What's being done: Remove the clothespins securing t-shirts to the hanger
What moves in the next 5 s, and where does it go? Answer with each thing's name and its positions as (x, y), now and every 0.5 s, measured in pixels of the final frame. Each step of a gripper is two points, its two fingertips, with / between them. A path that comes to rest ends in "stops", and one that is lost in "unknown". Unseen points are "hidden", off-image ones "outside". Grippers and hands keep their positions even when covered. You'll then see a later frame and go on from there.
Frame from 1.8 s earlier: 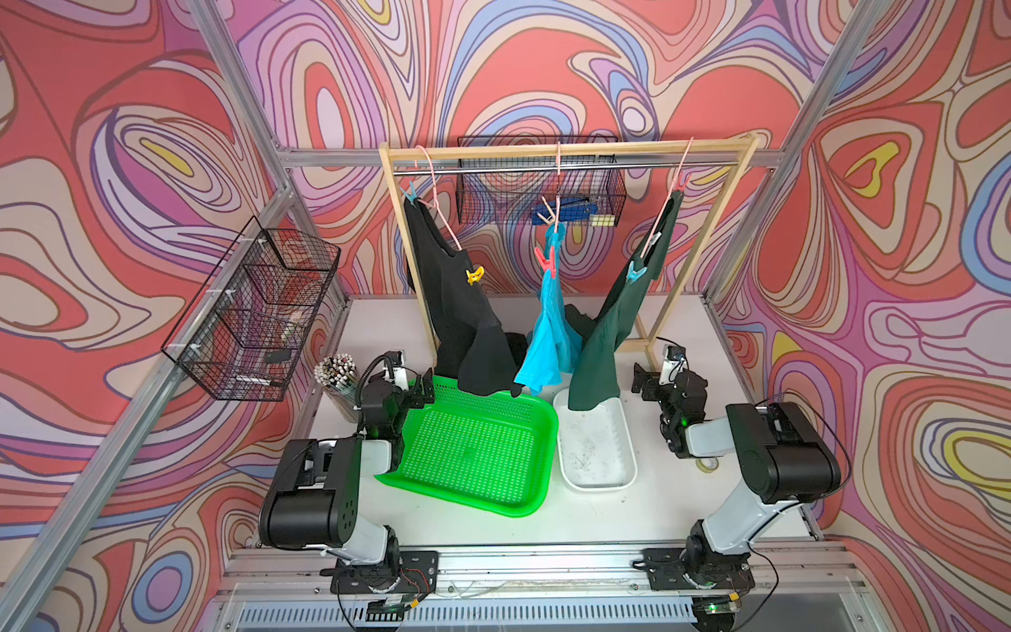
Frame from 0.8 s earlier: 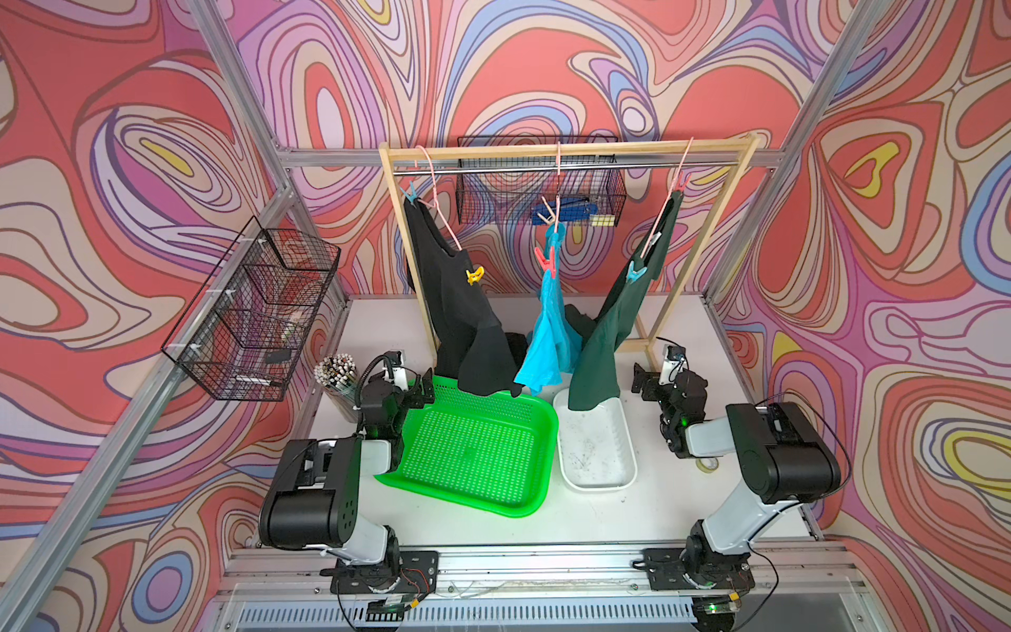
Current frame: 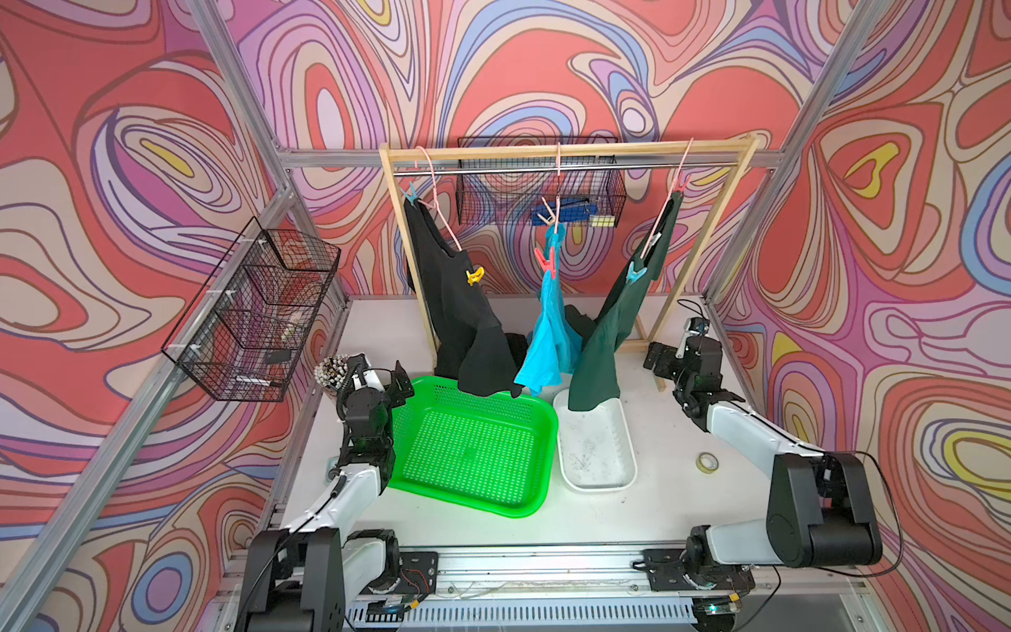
turquoise t-shirt: (548, 329) (548, 329) (548, 329) (548, 329) (548, 329) (548, 329) (548, 329) (548, 329) (547, 324) (557, 311) (545, 306)
beige clothespin: (548, 213) (548, 213) (548, 213) (548, 213) (548, 213) (548, 213) (548, 213) (548, 213) (550, 213) (609, 213) (593, 213)
robot's left gripper: (356, 374)/(398, 362) (337, 361)/(378, 340) (347, 365)/(393, 350) (368, 356)/(413, 345) (390, 335)/(432, 328) (452, 303)/(495, 304) (491, 298)/(532, 303) (522, 301)/(556, 307) (534, 297)/(550, 298) (536, 296)/(537, 296) (526, 285)/(528, 285)
robot's right gripper: (650, 345)/(687, 355) (659, 361)/(696, 377) (654, 361)/(691, 376) (651, 368)/(689, 383) (648, 372)/(685, 387) stops

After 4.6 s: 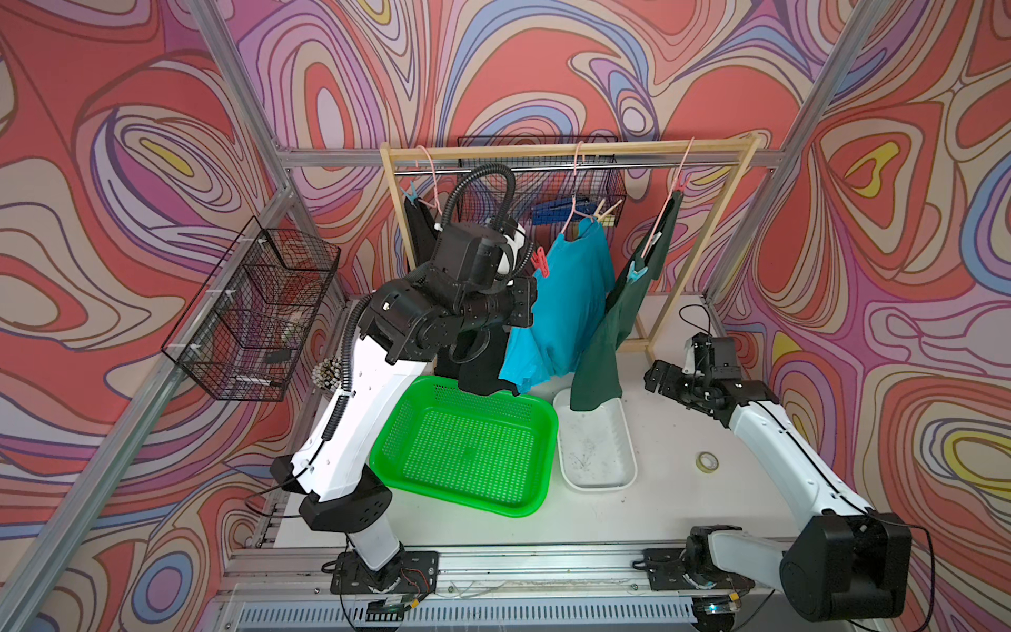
turquoise t-shirt: (559, 310) (542, 305) (540, 301) (539, 297) (535, 318) (536, 340) (535, 317) (493, 323) (445, 334) (409, 345) (411, 383)
pink hanger: (570, 226) (559, 218) (553, 207) (547, 196) (552, 225) (563, 263) (549, 216) (494, 202) (424, 213) (374, 232) (397, 286)
red clothespin: (540, 261) (532, 251) (519, 244) (505, 237) (504, 264) (509, 298) (472, 272) (407, 277) (336, 298) (287, 319) (318, 355)
beige clothespin: (603, 212) (591, 213) (595, 197) (600, 182) (608, 212) (627, 251) (651, 192) (620, 164) (556, 158) (504, 160) (500, 224)
robot's left gripper: (534, 295)/(536, 295) (525, 280)/(527, 280) (522, 252)/(524, 252) (504, 254)/(506, 254) (492, 296)/(495, 297) (500, 332)/(502, 333) (466, 312)/(468, 313) (400, 318)/(402, 320) (355, 349)/(357, 351) (280, 354)/(282, 357) (330, 396)/(332, 398)
robot's right gripper: (646, 376)/(683, 391) (646, 374)/(682, 389) (646, 375)/(682, 390) (645, 375)/(682, 390) (643, 379)/(680, 393) (640, 387)/(677, 400) (641, 396)/(678, 412) (640, 402)/(676, 418) (636, 402)/(671, 417) (635, 399)/(671, 414) (634, 392)/(669, 407)

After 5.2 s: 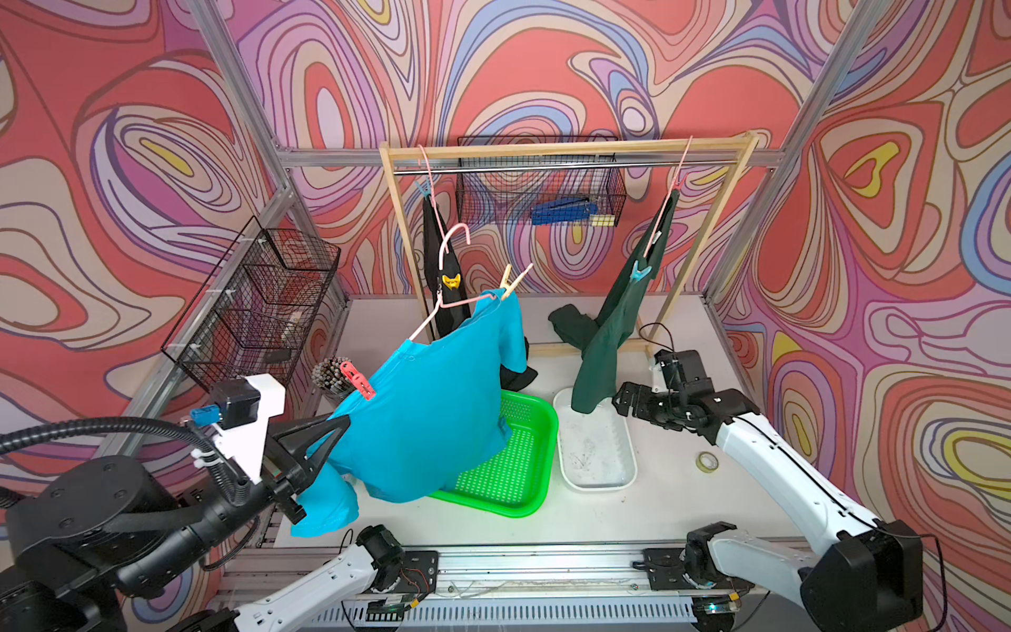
turquoise t-shirt: (422, 412) (444, 446) (447, 447) (468, 445) (482, 442) (480, 447) (483, 450) (482, 457) stops
pink hanger: (430, 327) (466, 371) (474, 373) (496, 364) (512, 357) (513, 363) (515, 374) (517, 383) stops
red clothespin: (357, 379) (414, 406) (423, 409) (447, 396) (464, 387) (461, 393) (464, 403) (469, 412) stops
beige clothespin: (512, 281) (531, 338) (534, 343) (556, 336) (573, 332) (577, 337) (569, 349) (569, 364) hidden hidden hidden
green plastic basket: (466, 446) (466, 446) (466, 446) (487, 444) (507, 444) stops
robot's left gripper: (352, 413)/(354, 415) (403, 434)/(405, 436) (412, 436)/(414, 437) (434, 424)/(435, 425) (452, 414)/(454, 416) (449, 421)/(450, 422) (450, 427)/(452, 429) (452, 435)/(454, 437) (458, 439)/(459, 440) (451, 438)/(459, 447) (426, 420)/(461, 459)
robot's right gripper: (613, 401)/(650, 412) (556, 423)/(594, 424) (542, 432)/(575, 433) (558, 431)/(589, 429) (581, 421)/(613, 414) (568, 420)/(599, 409) (563, 401)/(589, 389) (535, 382)/(554, 368) (527, 364)/(533, 360) (527, 361)/(528, 360) (522, 366)/(524, 365)

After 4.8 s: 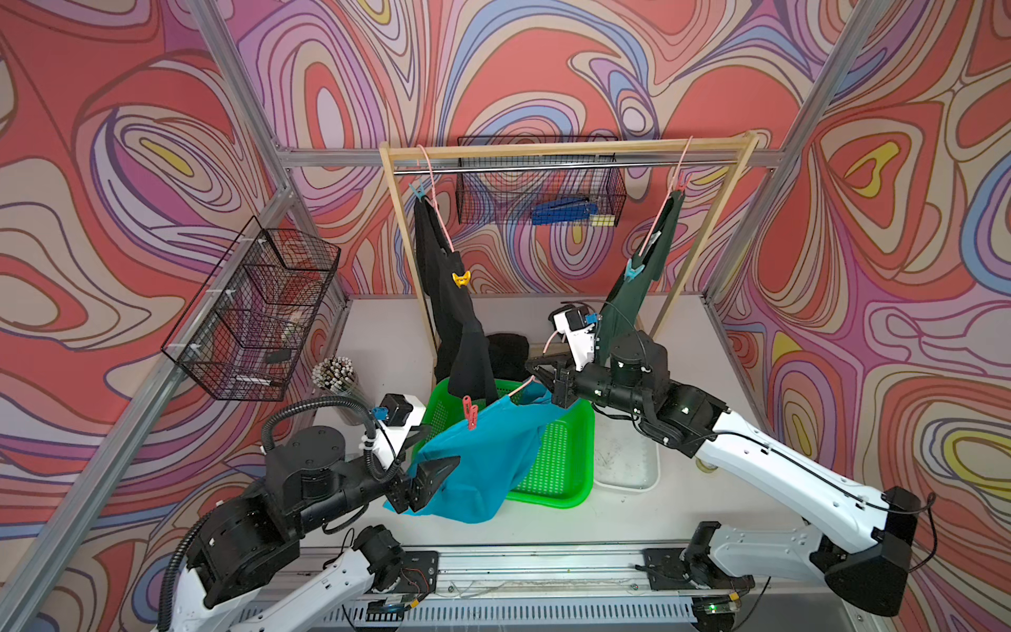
turquoise t-shirt: (479, 461) (479, 465) (476, 469) (475, 471) (475, 472) (473, 473) (472, 474) (467, 478) (467, 480) (468, 477) (473, 471)
pink hanger: (515, 386) (510, 393) (507, 399) (506, 402) (505, 405) (503, 408) (502, 411) (488, 421) (484, 427) (491, 428) (495, 428)
red clothespin: (471, 412) (464, 418) (460, 422) (458, 425) (458, 428) (458, 431) (458, 434) (445, 428) (445, 428) (459, 427) (483, 420)
robot's left gripper: (435, 428)/(461, 458) (428, 411)/(466, 447) (439, 408)/(477, 441) (450, 413)/(484, 440) (459, 418)/(481, 435) (462, 420)/(474, 429) (459, 417)/(465, 421) (444, 408)/(450, 412) (445, 410)/(451, 414) (459, 407)/(464, 411) (482, 403)/(487, 407)
robot's right gripper: (527, 364)/(528, 363) (519, 371)/(521, 370) (515, 376)/(516, 375) (513, 378)/(515, 377) (513, 379)/(514, 378) (513, 379)/(514, 378) (507, 388)/(509, 387) (486, 403)/(488, 402) (479, 408)/(484, 406) (489, 410)/(511, 402) (520, 399)/(553, 389)

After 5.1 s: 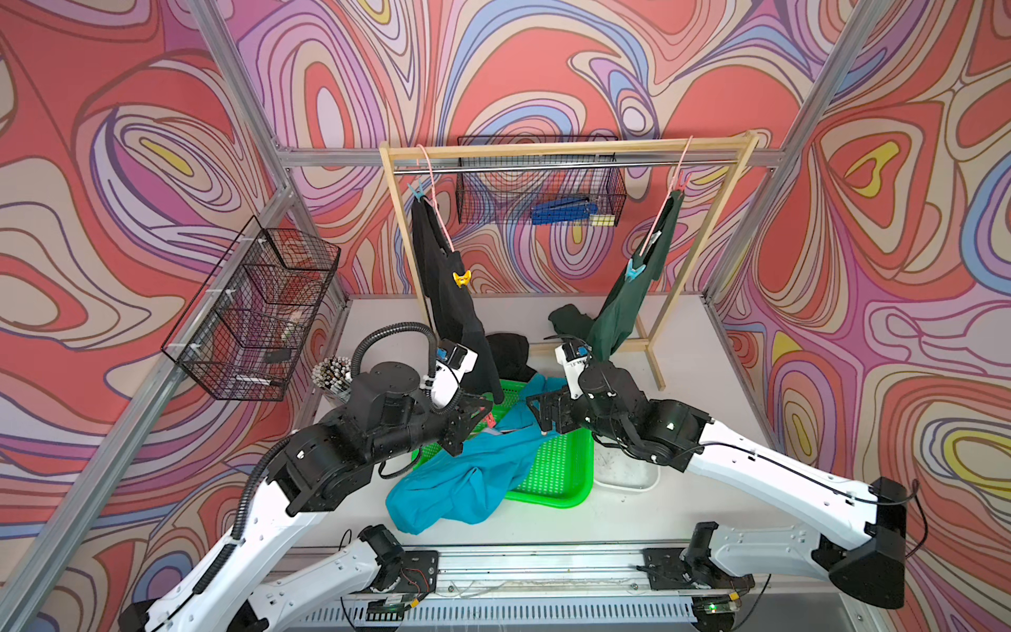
red clothespin: (488, 419) (526, 409) (572, 411) (622, 433) (630, 444) (627, 472) stops
robot's left gripper: (488, 402)/(493, 405) (525, 393)/(529, 396) (574, 395)/(578, 398) (625, 419)/(630, 423) (632, 426)/(646, 437) (627, 422)/(656, 443) (573, 425)/(609, 452) (506, 435)/(547, 456) (449, 440)/(492, 443) (449, 442)/(486, 437) (465, 454)/(483, 453)
robot's right gripper: (528, 400)/(562, 390) (568, 405)/(608, 394) (619, 408)/(661, 404) (647, 402)/(691, 403) (650, 400)/(696, 401) (651, 399)/(698, 400) (633, 400)/(680, 397) (602, 406)/(647, 399) (566, 410)/(608, 398) (531, 426)/(567, 410) (521, 424)/(554, 409)

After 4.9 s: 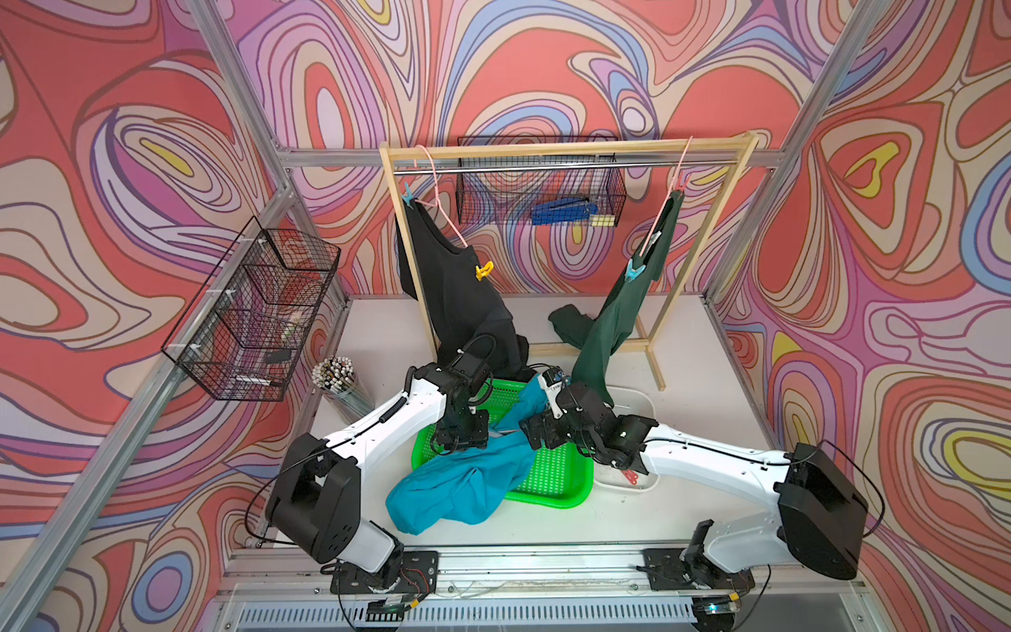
turquoise t-shirt: (475, 468) (476, 469) (475, 469) (466, 468) (457, 474) (450, 480) (445, 484) (444, 485) (449, 487) (454, 488) (457, 486)
pink hanger: (493, 431) (491, 433) (487, 432) (474, 420) (467, 425) (464, 429) (464, 432) (464, 433) (469, 439) stops
beige clothespin: hidden hidden (547, 419) hidden (528, 427) (526, 428) (523, 431) (521, 431) (523, 439) stops
robot's left gripper: (466, 448)/(485, 446) (470, 462)/(471, 462) (473, 444)/(474, 444) (469, 431)/(470, 431) (457, 435)/(457, 436) (460, 442)/(461, 442) (463, 445)/(463, 446) (463, 445)/(463, 446) (462, 442)/(463, 443) (438, 422)/(475, 435) (435, 419)/(479, 418)
robot's right gripper: (520, 423)/(554, 408) (530, 415)/(564, 402) (536, 416)/(572, 404) (532, 411)/(568, 404) (531, 409)/(569, 403) (502, 400)/(533, 386) (480, 425)/(501, 411) (481, 416)/(482, 416) (489, 424)/(489, 424) (491, 429)/(491, 429) (497, 433)/(498, 432)

